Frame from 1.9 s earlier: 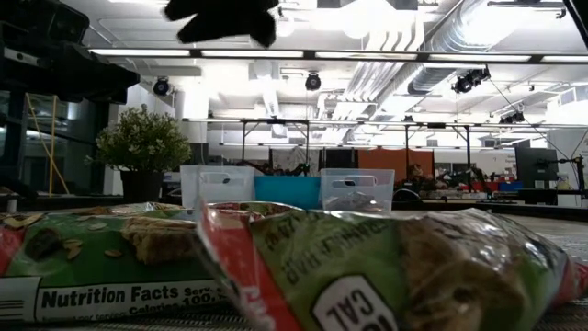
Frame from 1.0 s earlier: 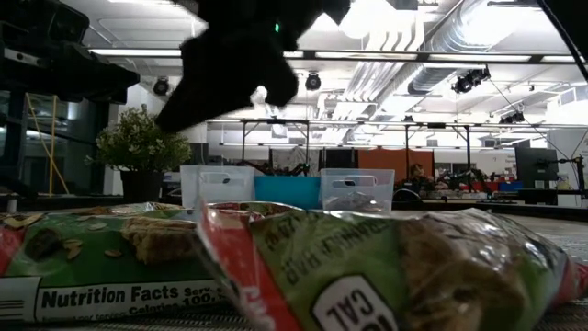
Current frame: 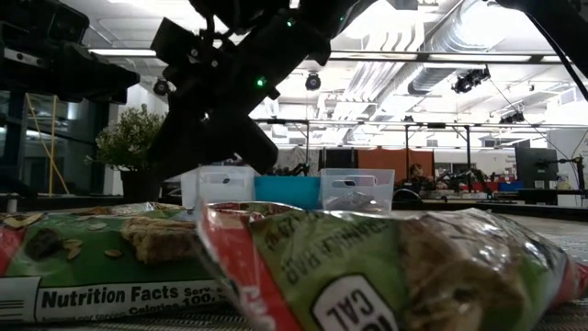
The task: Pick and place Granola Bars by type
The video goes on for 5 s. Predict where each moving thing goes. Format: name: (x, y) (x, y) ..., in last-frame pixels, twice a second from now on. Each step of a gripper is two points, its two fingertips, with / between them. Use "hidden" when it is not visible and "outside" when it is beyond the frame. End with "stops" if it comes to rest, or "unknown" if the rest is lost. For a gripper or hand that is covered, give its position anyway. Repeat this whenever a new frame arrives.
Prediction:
light blue granola bar: (133, 211) (133, 211) (129, 211) (128, 211) (124, 210) (119, 206) (119, 197) (119, 188) (147, 204) (157, 211) (158, 212)
right gripper: (153, 178)/(148, 158) (150, 200)/(145, 175) (164, 208)/(159, 192) (176, 210)/(169, 198) (182, 210)/(175, 201) (178, 201)/(173, 194) (174, 180)/(169, 175) (169, 160)/(165, 155) (189, 146)/(185, 142) (199, 172)/(189, 160) (201, 192)/(184, 179)

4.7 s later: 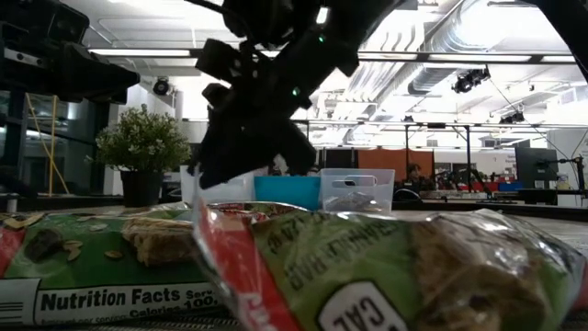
light blue granola bar: (158, 212) (158, 212) (158, 212) (157, 209) (153, 202) (146, 206) (140, 211) (141, 209) (140, 209) (138, 208) (111, 177)
green and blue granola bar with red ends: (395, 275) (395, 275) (395, 275) (395, 275) (396, 275) (399, 276) (402, 278) (402, 278) (405, 278) (406, 279) (425, 280)
right gripper: (201, 188)/(188, 172) (201, 194)/(181, 183) (200, 201)/(177, 194) (201, 206)/(191, 199) (205, 203)/(200, 198) (204, 203)/(194, 195) (204, 202)/(187, 192) (203, 203)/(191, 195) (203, 206)/(196, 201) (200, 205)/(195, 201) (159, 184)/(155, 178)

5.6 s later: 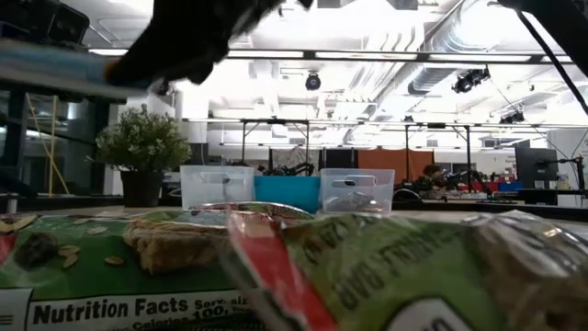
light blue granola bar: (62, 71) (165, 39) (258, 47) (321, 117) (349, 179) (348, 190) (345, 193) stops
right gripper: (110, 84)/(106, 74) (195, 47)/(191, 40) (274, 49)/(269, 46) (330, 115)/(324, 115) (355, 175)/(349, 175) (351, 184)/(345, 184) (348, 178)/(337, 178) (340, 161)/(324, 160) (304, 105)/(290, 95) (277, 49)/(268, 25) (276, 5)/(262, 0)

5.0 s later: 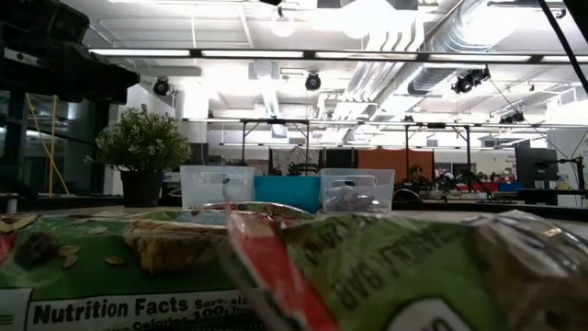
green and blue granola bar with red ends: (430, 280) (430, 280) (430, 280) (430, 280) (430, 280) (430, 280) (430, 280) (420, 276) (407, 271) (470, 267) (439, 118)
green and red chocolate chip granola bar: (114, 275) (114, 275) (114, 275) (114, 275) (114, 275) (114, 275) (114, 275) (114, 274) (115, 272) (183, 271) (219, 267)
right gripper: (276, 5)/(262, 0) outside outside outside (333, 71)/(320, 28) (366, 72)/(373, 31) (468, 195)/(459, 173) (521, 262)/(487, 231) (558, 308)/(498, 261) (583, 295)/(556, 259) (562, 157)/(533, 132)

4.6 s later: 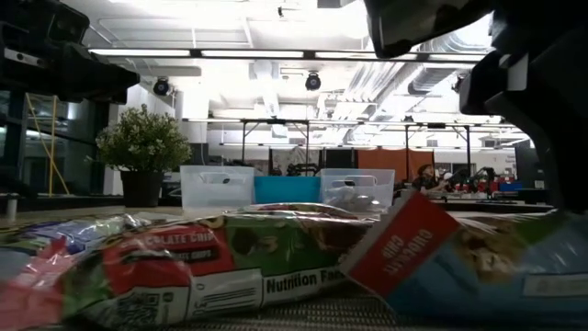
green and blue granola bar with red ends: (487, 267) (427, 81) (286, 30) (218, 24) (198, 50) (233, 75) (239, 87) (232, 122) (232, 140) stops
green and red chocolate chip granola bar: (200, 270) (223, 267) stops
right gripper: (586, 290)/(570, 257) (556, 124)/(524, 101) outside outside (206, 61)/(199, 51) (235, 83)/(231, 77) (242, 99)/(239, 94) (236, 134)/(233, 129) (236, 152)/(233, 148) stops

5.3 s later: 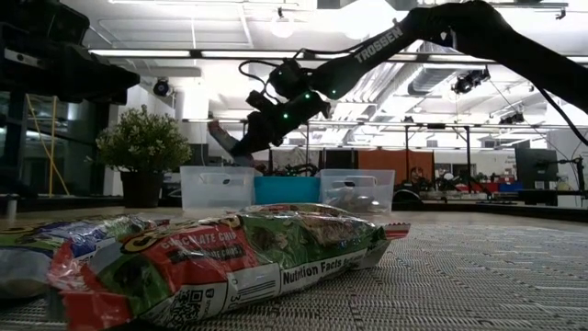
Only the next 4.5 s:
green and blue granola bar with red ends: (231, 144) (225, 200) stops
right gripper: (232, 155)/(230, 151) (241, 156)/(232, 152) (236, 123)/(227, 114) (230, 96)/(223, 85) (261, 121)/(255, 103) (278, 124)/(275, 110) (275, 142)/(273, 129) (276, 166)/(273, 155) (280, 190)/(274, 181) (283, 214)/(275, 208)

